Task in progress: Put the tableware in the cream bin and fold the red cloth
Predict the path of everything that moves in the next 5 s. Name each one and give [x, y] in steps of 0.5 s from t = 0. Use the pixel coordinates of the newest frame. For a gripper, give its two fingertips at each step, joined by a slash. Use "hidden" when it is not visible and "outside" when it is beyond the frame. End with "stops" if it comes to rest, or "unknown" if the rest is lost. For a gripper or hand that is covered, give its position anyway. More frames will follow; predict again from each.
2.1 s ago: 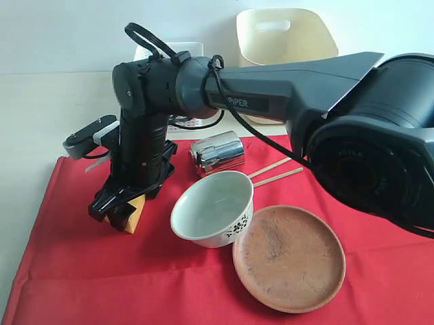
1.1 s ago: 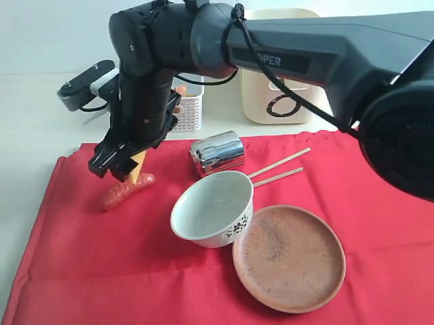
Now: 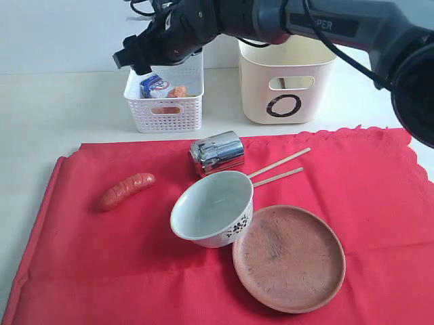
red sausage: [127, 190] [127, 190] [127, 190] [127, 190] [127, 190] [127, 190] [126, 191] [124, 192] [123, 195] [107, 155] [142, 82]
robot's right gripper: [133, 63]/[171, 51] [132, 68]/[173, 53] [137, 82]/[183, 65] [127, 99]/[169, 72] [92, 165]/[114, 119] [115, 212]/[125, 166] [125, 208]/[130, 178] [127, 202]/[130, 185] [125, 206]/[131, 189] [109, 166]/[117, 149] [139, 87]/[155, 78]

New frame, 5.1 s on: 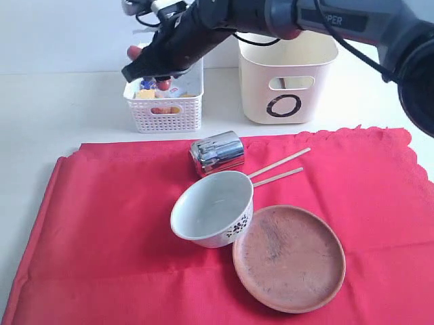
red sausage: [149, 68] [160, 46] [183, 82] [186, 83] [190, 83] stops
shiny metal cup: [217, 154] [217, 154] [217, 154] [217, 154] [217, 154] [211, 155] [197, 157] [183, 159] [178, 162] [175, 162] [174, 156]
robot's right gripper: [146, 74]/[163, 68] [155, 55]/[173, 52] [151, 77]/[185, 70] [153, 90]/[188, 82] [173, 85]/[207, 69] [229, 92]/[263, 72] [235, 134]/[263, 123] [198, 154]/[224, 150] [176, 152]/[198, 152] [171, 167]/[182, 169] [166, 158]/[168, 159]

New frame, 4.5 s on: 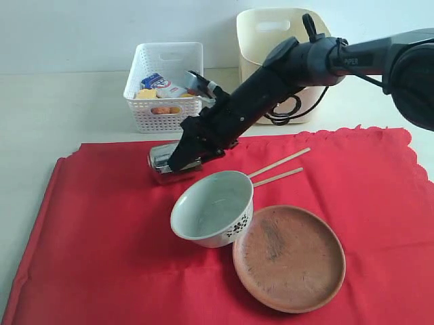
shiny metal cup: [175, 162] [174, 156] [173, 106] [229, 25] [266, 16] [273, 48] [267, 72] [267, 72] hidden [267, 72] [267, 72]
robot's right gripper: [171, 167]/[182, 169] [166, 158]/[168, 159] [161, 100]/[163, 100] [225, 6]/[228, 7] [254, 1]/[256, 1] [265, 48]/[267, 47] [258, 60]/[277, 56] [256, 47]/[277, 45] [262, 60]/[283, 58] [255, 117]/[274, 116] [229, 179]/[247, 173]

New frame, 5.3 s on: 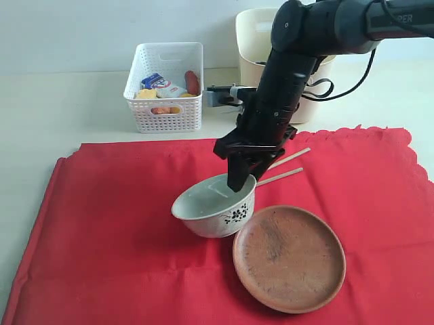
white bowl with flower pattern: [215, 206] [220, 209] [210, 205] [205, 194] [215, 132] [236, 71] [270, 28] [285, 22] [283, 38] [283, 49] [296, 60]
robot's right gripper: [232, 188]/[249, 182] [238, 185]/[241, 184] [229, 182]/[231, 182] [225, 172]/[227, 171] [222, 111]/[224, 111] [266, 57]/[268, 58] [301, 15]/[304, 17] [316, 23]/[318, 24] [312, 41]/[314, 42] [306, 43]/[317, 47] [306, 35]/[328, 40]

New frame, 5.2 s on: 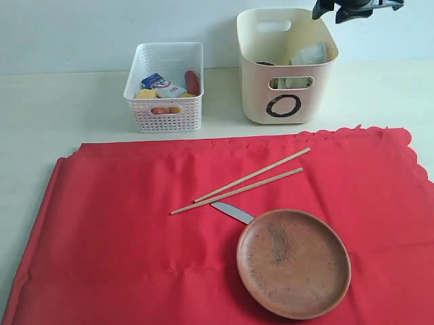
white bowl with flower pattern: [304, 66] [290, 66] hidden [290, 66] [290, 66] [290, 66] hidden hidden hidden hidden [290, 66]
wooden chopstick: [252, 175] [252, 175] [252, 175] [252, 175] [252, 175] [252, 175] [258, 182] [262, 186] [262, 183] [265, 123] [267, 48]
wooden chopstick: [237, 191] [237, 191] [237, 191] [237, 191] [237, 191] [237, 191] [240, 190] [246, 188] [247, 185] [252, 121] [258, 42]
robot's right gripper: [316, 12]/[340, 17] [308, 21]/[333, 25] [241, 142]/[256, 130] [231, 194]/[238, 175] [236, 196]/[243, 169] [239, 193]/[245, 165] [242, 200]/[245, 182] [243, 196]/[244, 187] [243, 193]/[244, 185] [232, 150]/[234, 142] [234, 21]/[242, 14]

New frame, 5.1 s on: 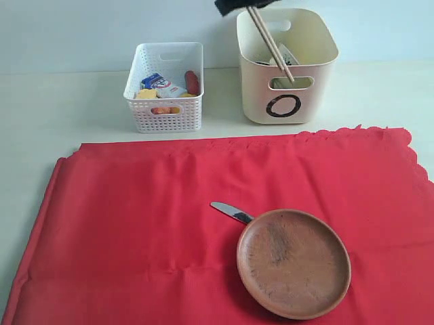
white bowl with flower pattern: [290, 66] [290, 66] [289, 66] [286, 68] [282, 70] stops
wooden chopstick: [268, 33] [279, 12] [270, 30] [264, 40] [275, 36] [276, 35] stops
wooden chopstick: [259, 26] [274, 6] [271, 29] [266, 56] [267, 60] stops
brown round plate: [294, 264] [294, 264] [294, 264] [294, 264] [294, 264] [294, 264] [294, 264] [294, 264] [294, 264] [292, 265] [281, 271]
robot's right gripper: outside outside outside outside outside [284, 7]/outside [318, 68]/[350, 51] [321, 176]/[343, 157] [309, 223]/[330, 207] [308, 239]/[317, 232] [311, 243]/[315, 240]

